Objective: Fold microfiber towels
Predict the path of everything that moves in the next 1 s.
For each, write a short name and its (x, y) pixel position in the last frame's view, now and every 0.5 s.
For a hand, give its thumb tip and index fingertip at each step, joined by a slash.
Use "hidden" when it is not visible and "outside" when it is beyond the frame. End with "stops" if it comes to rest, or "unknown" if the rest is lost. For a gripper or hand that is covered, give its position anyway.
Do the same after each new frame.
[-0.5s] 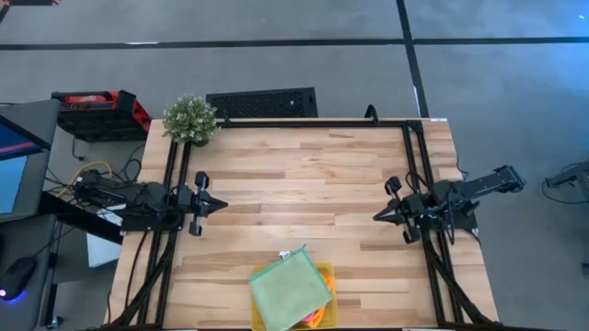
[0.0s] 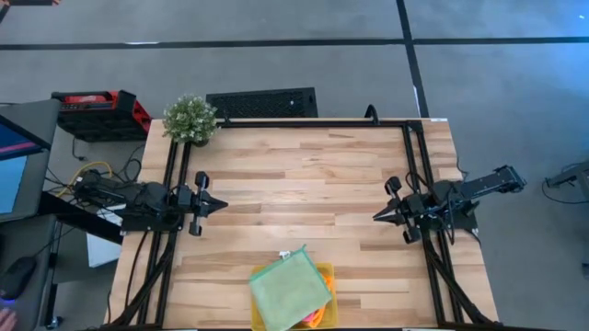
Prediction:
human hand: (0, 325)/(7, 309) (0, 283)/(12, 267) (0, 287)/(10, 270)

